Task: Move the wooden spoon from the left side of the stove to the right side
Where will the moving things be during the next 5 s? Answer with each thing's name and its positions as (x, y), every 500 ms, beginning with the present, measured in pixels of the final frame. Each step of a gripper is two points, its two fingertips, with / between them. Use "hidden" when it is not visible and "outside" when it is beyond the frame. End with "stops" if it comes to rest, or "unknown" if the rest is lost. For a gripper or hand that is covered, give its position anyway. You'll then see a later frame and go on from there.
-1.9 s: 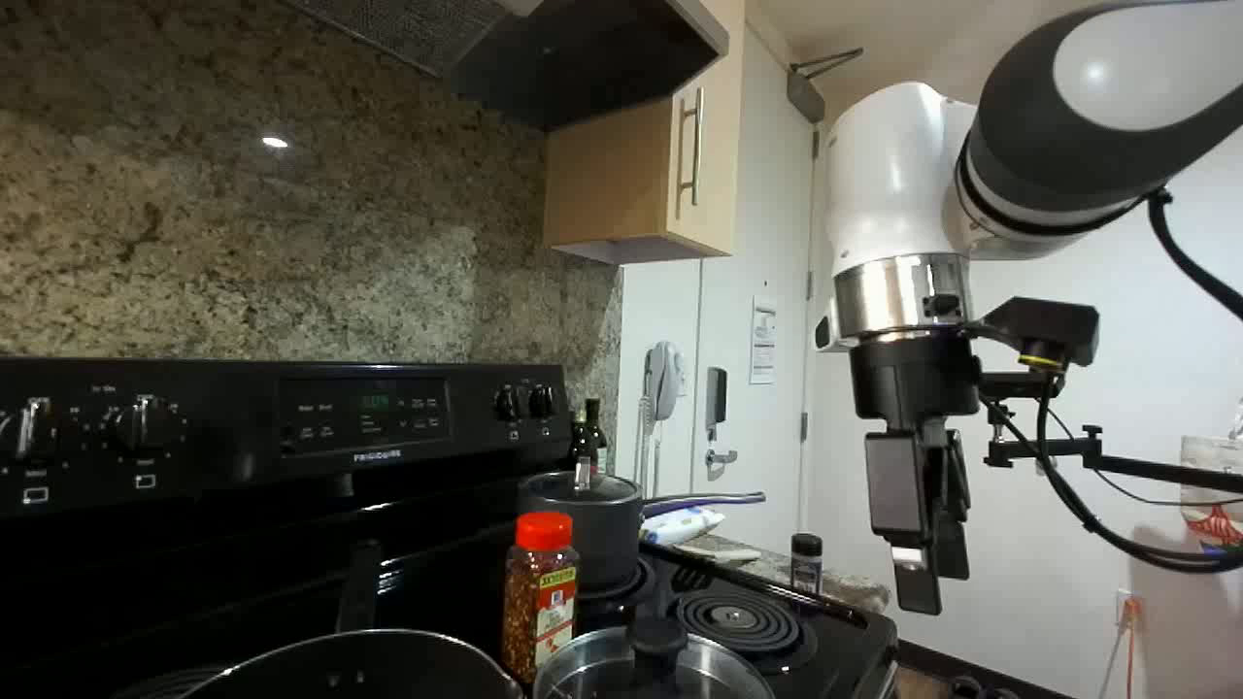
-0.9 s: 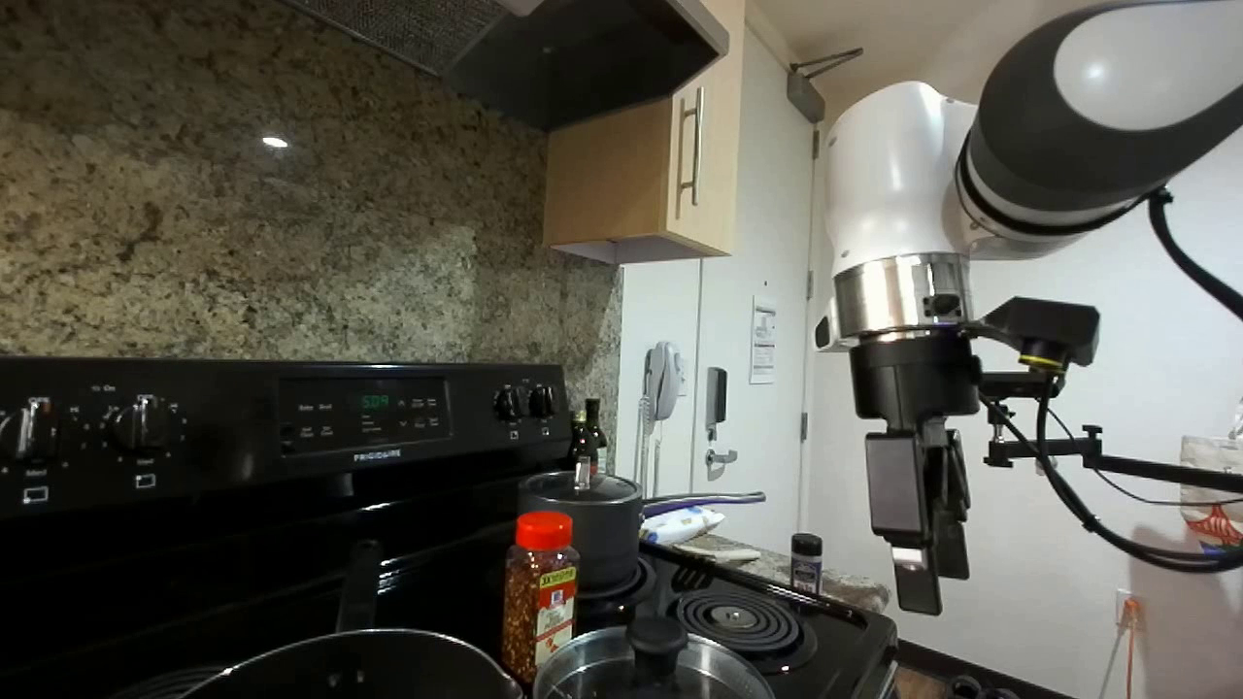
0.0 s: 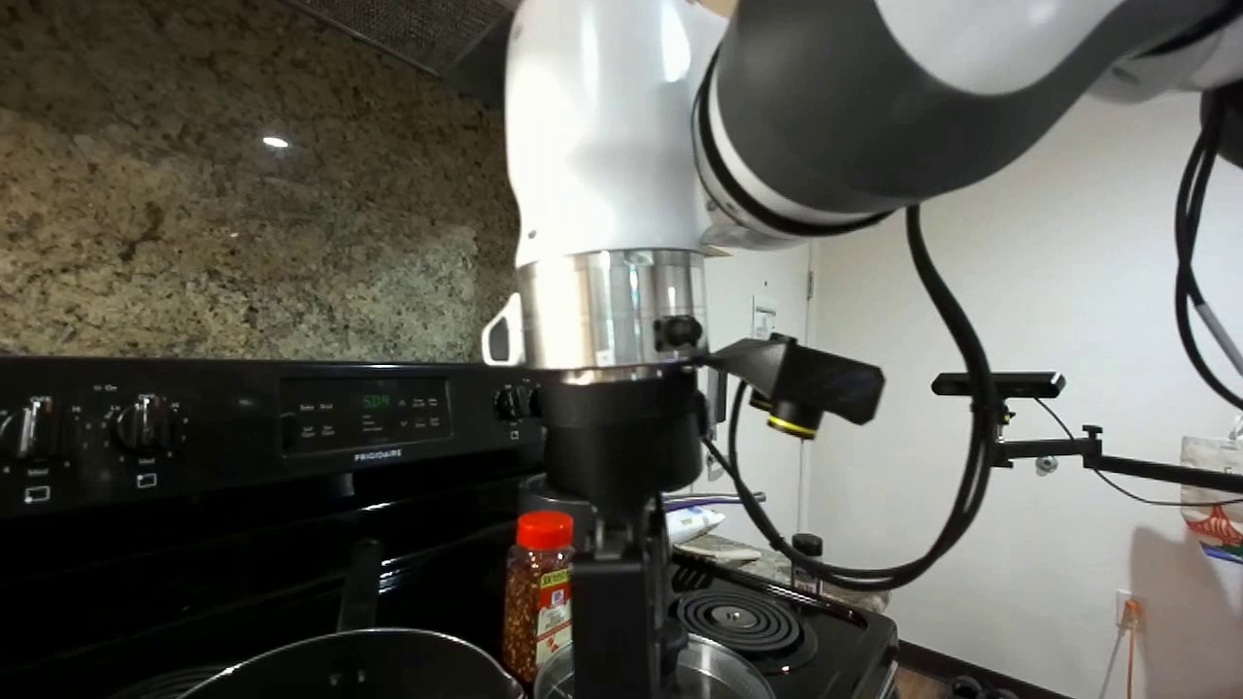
gripper: (650, 655)/outside (621, 649)/outside (518, 685)/outside outside outside outside outside outside outside outside outside

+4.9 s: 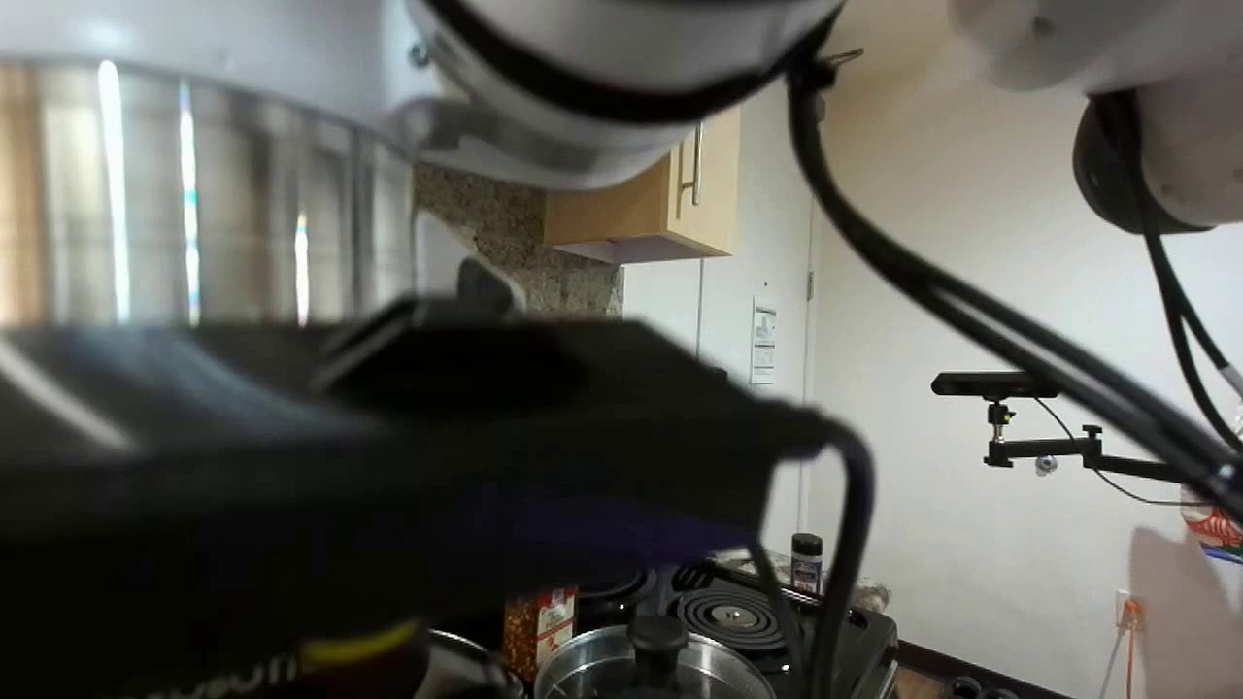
wooden spoon: hidden (471, 459) (460, 419) (520, 351) (575, 292) (615, 295) (681, 307) (723, 323) (772, 339) (790, 356) (804, 366)
gripper: outside (491, 612)/(459, 619) (476, 569)/(447, 574) (581, 329)/(568, 328) (599, 340)/(586, 340) (667, 311)/(658, 311) (735, 307)/(729, 308) (794, 307)/(789, 307) (829, 301)/(826, 301) (879, 307)/(878, 306) (878, 309)/(877, 308)

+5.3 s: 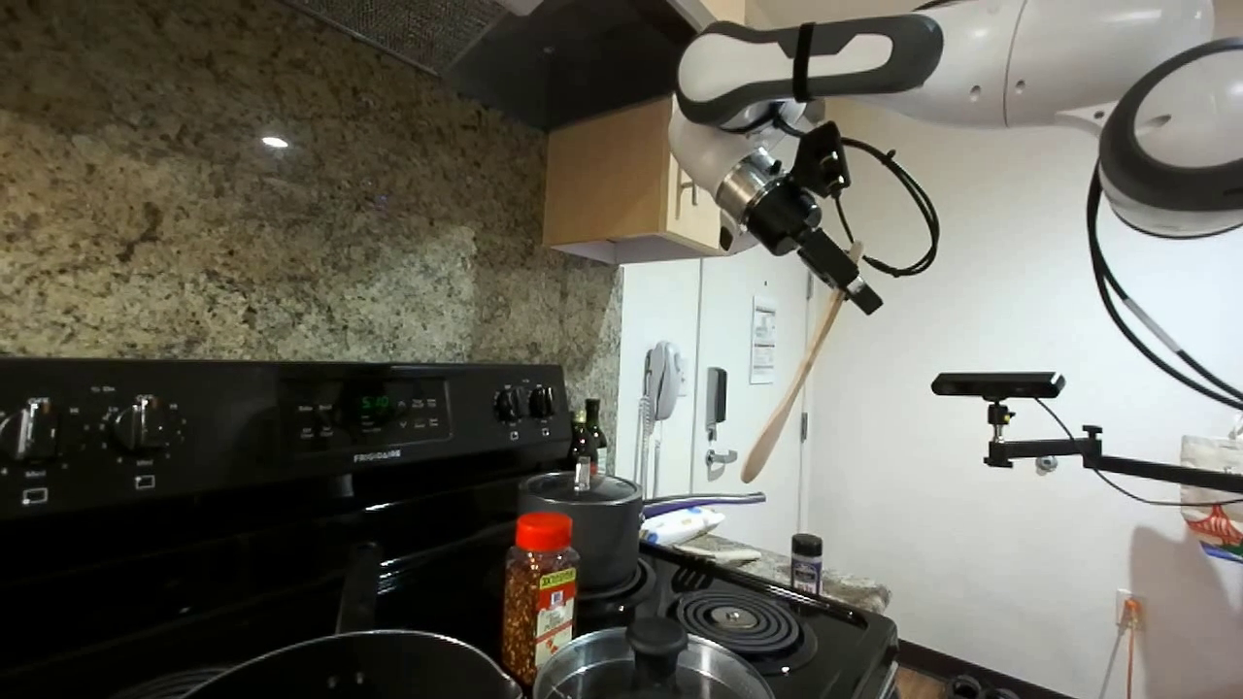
wooden spoon: (804, 367) (793, 403) (768, 417) (772, 467) (797, 504) (793, 508) (794, 515) (792, 525) (788, 539) (784, 553) (775, 556)
gripper: (878, 311)/(877, 310) (876, 348)/(876, 346) (862, 359)/(863, 357) (849, 433)/(852, 431) (885, 467)/(889, 465) (836, 480)/(841, 479) (840, 503)/(844, 503) (850, 506)/(855, 506) (850, 513)/(855, 513) (829, 532)/(834, 532) (806, 539)/(811, 539)

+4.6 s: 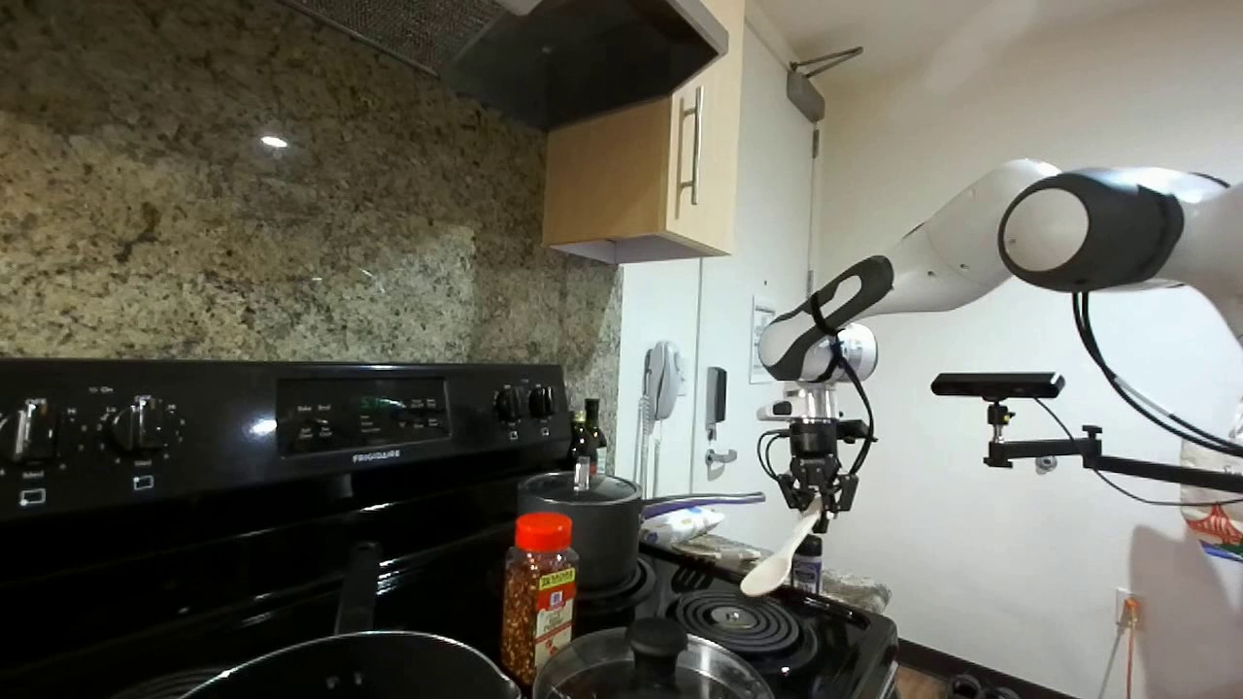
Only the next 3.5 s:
wooden spoon: (783, 555) (773, 557) (763, 558) (754, 559) (742, 554) (742, 554) (750, 554) (756, 561)
gripper: (819, 534)/(825, 535) (807, 539)/(812, 539) (798, 552)/(803, 552) (797, 556)/(802, 557) (783, 554)/(788, 555) (782, 560)/(787, 560) (792, 557)/(798, 558) (784, 554)/(806, 557)

